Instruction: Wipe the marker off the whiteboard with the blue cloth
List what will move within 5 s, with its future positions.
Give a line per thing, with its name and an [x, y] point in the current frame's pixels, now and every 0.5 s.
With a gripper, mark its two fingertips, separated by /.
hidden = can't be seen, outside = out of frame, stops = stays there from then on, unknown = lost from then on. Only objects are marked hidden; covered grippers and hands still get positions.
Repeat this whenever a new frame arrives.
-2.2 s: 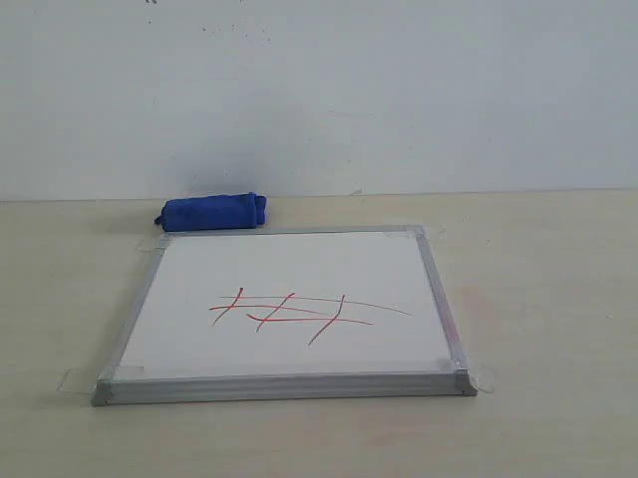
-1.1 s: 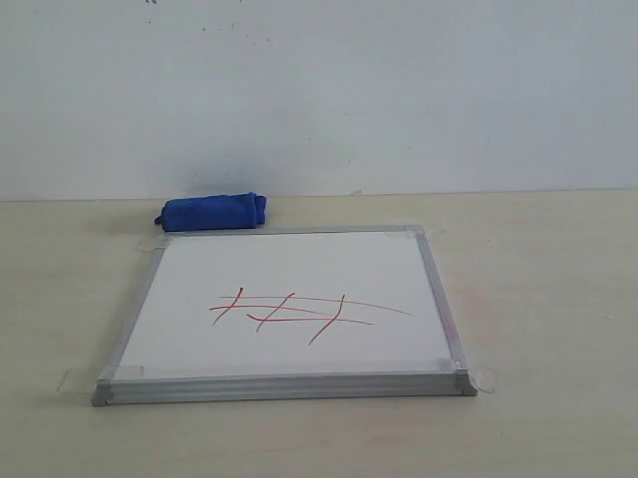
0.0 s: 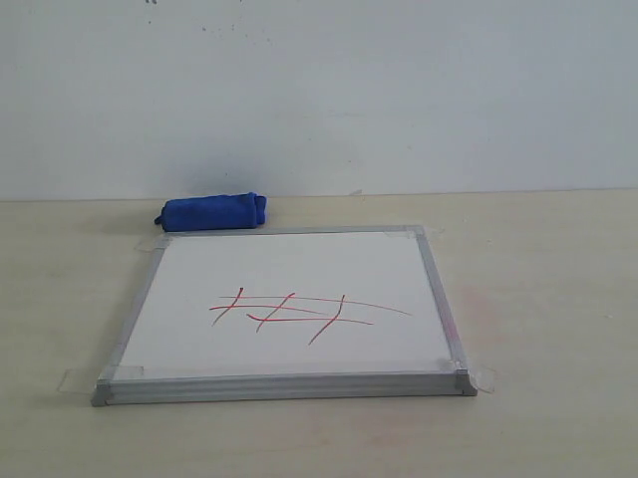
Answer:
robot's left gripper: outside outside [3, 7]/[7, 8] [91, 156]/[94, 158] [200, 178]/[202, 182] [208, 190]/[209, 193] [216, 207]/[217, 210] [231, 175]/[250, 200] [227, 191]/[244, 216] [224, 190]/[238, 217] [222, 195]/[235, 222]

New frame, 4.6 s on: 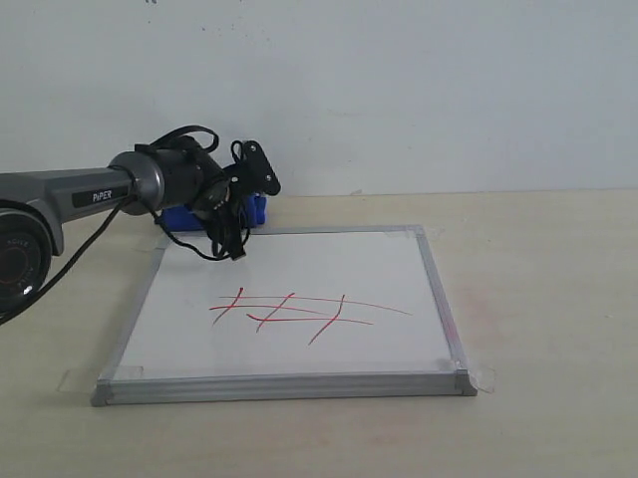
blue cloth: [212, 212] [212, 212] [213, 212] [195, 196] [177, 180] [164, 201] [130, 272] [161, 292] [203, 302] [207, 312] [166, 303]
robot's left gripper: [225, 196]/[238, 223] [222, 194]/[235, 221] [229, 202]/[237, 218] [219, 201]/[221, 204] [184, 159]/[187, 162] [180, 175]/[184, 177] [132, 239]/[137, 240] [193, 274]/[198, 273] [206, 285]/[210, 284] [286, 289]/[290, 287] [184, 286]/[189, 285]

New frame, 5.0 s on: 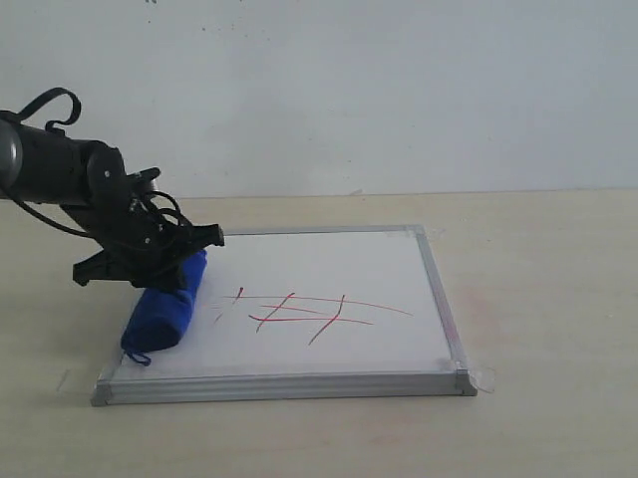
blue cloth: [166, 303] [212, 307] [250, 308] [261, 300] [272, 293] [269, 290] [266, 287] [257, 288] [267, 295] [259, 293] [245, 293]
robot's left gripper: [184, 286]/[189, 285] [250, 287]/[254, 285] [243, 294]/[247, 292] [194, 264]/[198, 262] [296, 273]/[300, 272] [242, 269]/[246, 268] [281, 261]/[285, 260] [219, 261]/[222, 260] [323, 289]/[327, 287] [227, 268]/[231, 266] [276, 284]/[280, 282]

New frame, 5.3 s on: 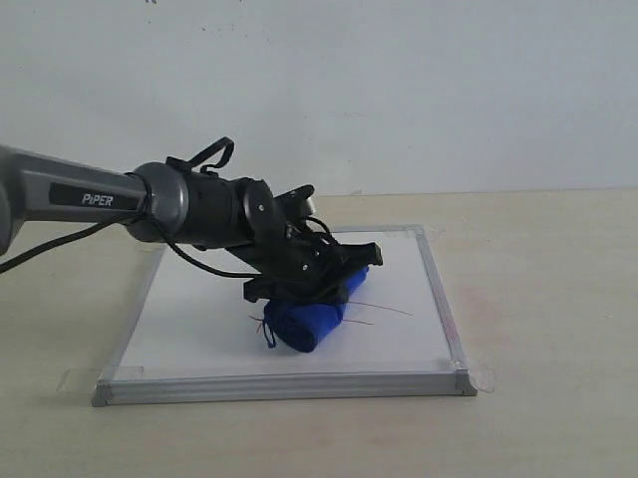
blue cloth: [314, 309] [226, 298] [271, 311] [216, 310] [232, 313] [297, 318] [257, 302] [253, 294] [263, 290] [329, 295] [370, 310]
robot's left gripper: [348, 302]/[352, 301] [253, 292]/[257, 290] [294, 307]/[298, 305] [268, 314]/[272, 312] [304, 314]/[308, 312] [354, 323]/[357, 321] [264, 281]/[267, 279] [358, 311]/[361, 309] [320, 289]/[324, 288] [360, 289]/[364, 288] [455, 326]/[459, 325]

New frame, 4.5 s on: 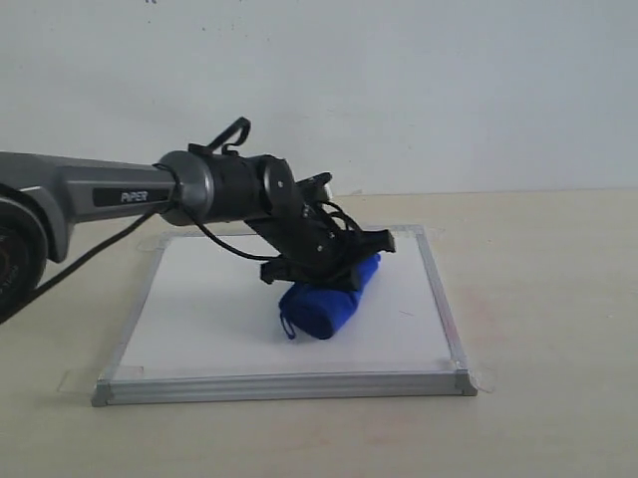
blue cloth: [329, 295] [370, 310] [378, 315] [249, 289] [173, 297] [269, 318] [220, 318] [172, 319] [273, 307] [374, 296] [456, 285]
robot's left gripper: [360, 289]/[364, 288] [455, 326]/[459, 325] [404, 316]/[408, 314] [268, 278]/[272, 277] [184, 284]/[188, 284] [339, 315]/[343, 314] [270, 322]/[274, 322] [202, 330]/[206, 329] [411, 279]/[414, 275] [446, 244]/[448, 241] [455, 280]/[457, 277]

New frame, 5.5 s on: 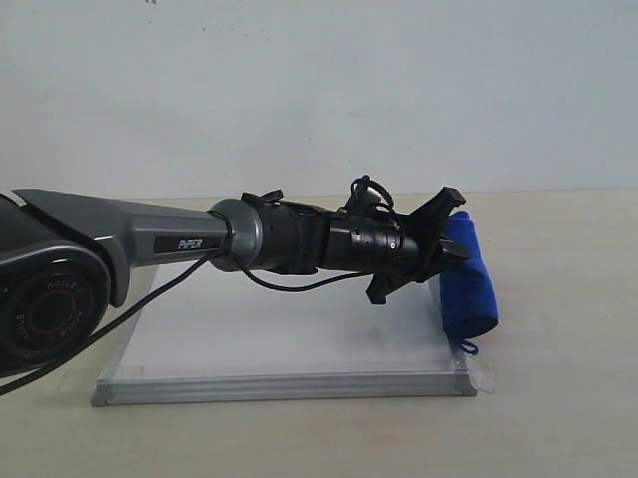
blue cloth: [466, 278] [463, 278] [468, 280] [487, 301] stops
robot's left gripper: [470, 256]/[473, 253] [464, 253]/[467, 250] [468, 254]/[470, 251] [482, 277]/[504, 238] [550, 277]/[553, 272] [619, 328]/[622, 325] outside [431, 55]/[436, 56] [58, 184]/[62, 187] outside outside

